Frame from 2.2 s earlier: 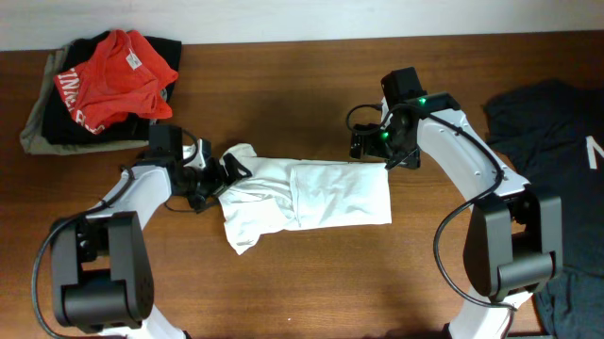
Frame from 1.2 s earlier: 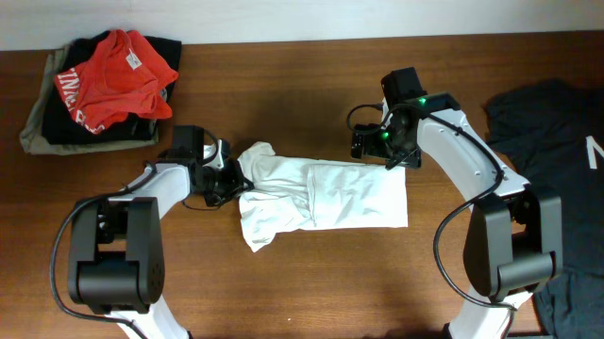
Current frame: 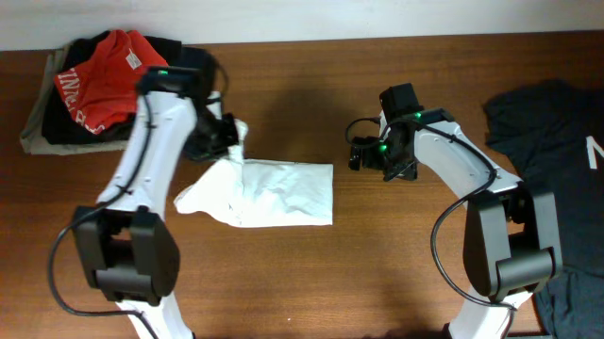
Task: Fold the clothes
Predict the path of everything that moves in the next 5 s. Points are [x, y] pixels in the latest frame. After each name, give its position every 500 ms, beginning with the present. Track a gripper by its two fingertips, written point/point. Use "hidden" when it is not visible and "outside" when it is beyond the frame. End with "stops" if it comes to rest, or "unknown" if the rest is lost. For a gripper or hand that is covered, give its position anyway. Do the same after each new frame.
white t-shirt: [260, 190] [285, 197] [300, 200] [303, 199] [303, 199] [303, 199] [306, 197] [324, 191] stops
robot's left gripper: [229, 157]/[229, 157] [284, 174]/[284, 174] [310, 183]/[310, 183] [304, 180]/[331, 177] [203, 150]/[236, 134] [186, 191]/[225, 170] stops
robot's right gripper: [349, 164]/[388, 172] [345, 169]/[383, 176] [344, 169]/[382, 176] [356, 168]/[393, 178] [354, 171]/[388, 182] [305, 206]/[331, 204] [309, 200]/[321, 200] [347, 179]/[354, 180] [367, 165]/[394, 167] [362, 149]/[391, 150] [306, 185]/[332, 180]

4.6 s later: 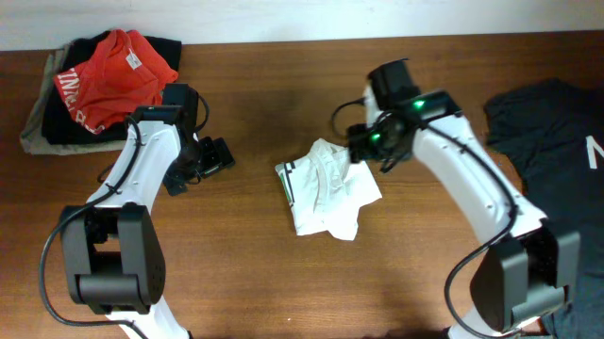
white t-shirt: [327, 189] [329, 189] [330, 189] [331, 188] [337, 184] [343, 180] [348, 175] stops
robot's right gripper: [344, 156]/[372, 153] [309, 184]/[333, 180] [319, 190]/[333, 188] [344, 180]/[346, 179] [369, 154]/[370, 154] [392, 142]/[393, 142] [351, 138]/[383, 133] [330, 145]/[357, 135] [336, 145]/[357, 136] [340, 146]/[358, 137] [351, 133]/[358, 130]

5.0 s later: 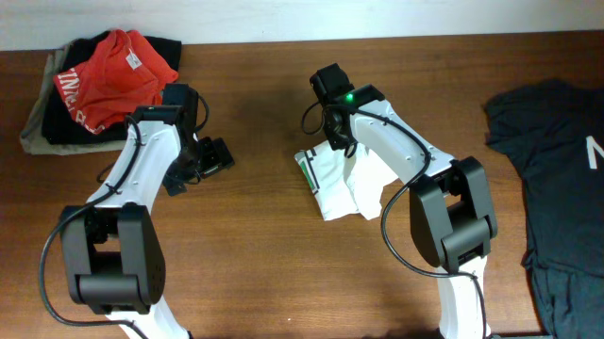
white t-shirt: [348, 175] [362, 165] [367, 163] [379, 161] [381, 161] [381, 161] [381, 161] [387, 161] [390, 166] stops
robot's right gripper: [351, 133]/[358, 130] [389, 130]/[399, 127] [404, 140]/[415, 138] [423, 153]/[441, 154] [435, 140]/[474, 148] [405, 119]/[440, 125] [408, 133]/[426, 135] [436, 146]/[438, 146] [435, 173]/[453, 176] [438, 144]/[484, 153] [375, 157]/[405, 156]

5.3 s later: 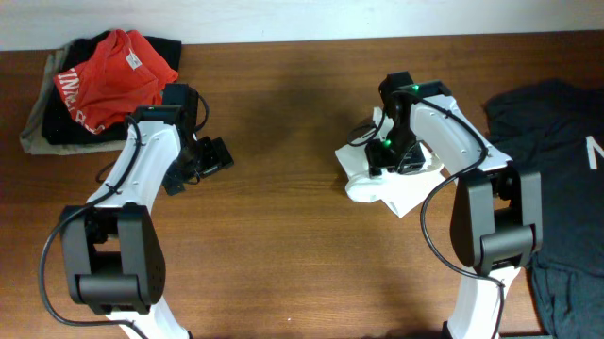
white t-shirt: [391, 168] [391, 168] [391, 168] [391, 168] [391, 168] [391, 169] [391, 170] [391, 170] [391, 170] [412, 178] [413, 181]
robot's right gripper: [372, 177]/[394, 174] [386, 196]/[394, 195] [389, 211]/[413, 209] [402, 187]/[419, 188] [391, 169]/[391, 169] [394, 202]/[394, 202] [398, 221]/[398, 221] [429, 161]/[441, 163] [423, 161]/[425, 162] [464, 189]/[464, 189] [462, 200]/[462, 200]

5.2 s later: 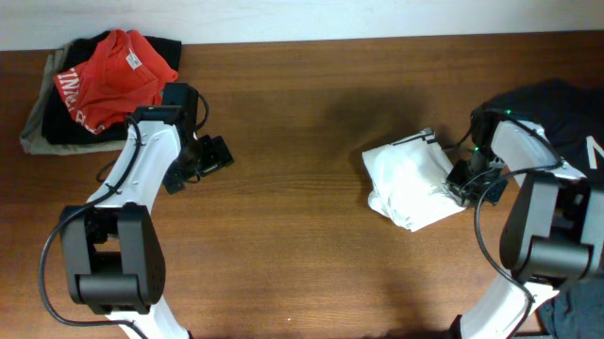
white t-shirt: [414, 182] [414, 182] [414, 182] [425, 197] [425, 197] [425, 197] [413, 196] [401, 196] [394, 196] stops
robot's left gripper: [185, 185]/[223, 165] [185, 185]/[223, 165] [185, 185]/[223, 165] [185, 185]/[224, 164] [233, 165]/[272, 152] [229, 170]/[270, 160] [229, 170]/[270, 160] [252, 173]/[291, 167] [330, 187]/[359, 190] [341, 203]/[371, 199] [352, 198]/[376, 193]
robot's right gripper: [462, 205]/[466, 207] [451, 177]/[477, 188] [428, 210]/[430, 210] [444, 221]/[445, 221] [452, 159]/[458, 161] [449, 159]/[450, 159] [380, 154]/[380, 154] [389, 96]/[432, 108] [470, 94]/[513, 117] stops

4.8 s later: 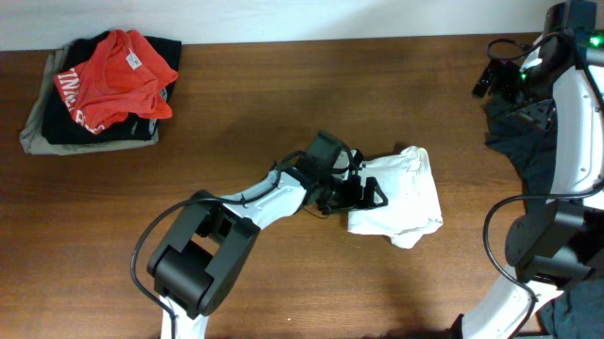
white t-shirt: [394, 196] [387, 189] [381, 182] [306, 139] [233, 98] [177, 68] [161, 62] [137, 60] [126, 63] [119, 67] [111, 72]
robot's left gripper: [354, 204]/[386, 199] [349, 189]/[364, 185] [347, 168]/[349, 167] [277, 123]/[279, 123] [201, 82]/[202, 82] [149, 63]/[151, 63] [134, 62]/[135, 62] [108, 63]/[110, 62] [79, 67]/[80, 66] [62, 97]/[86, 85] [34, 53]/[39, 51]

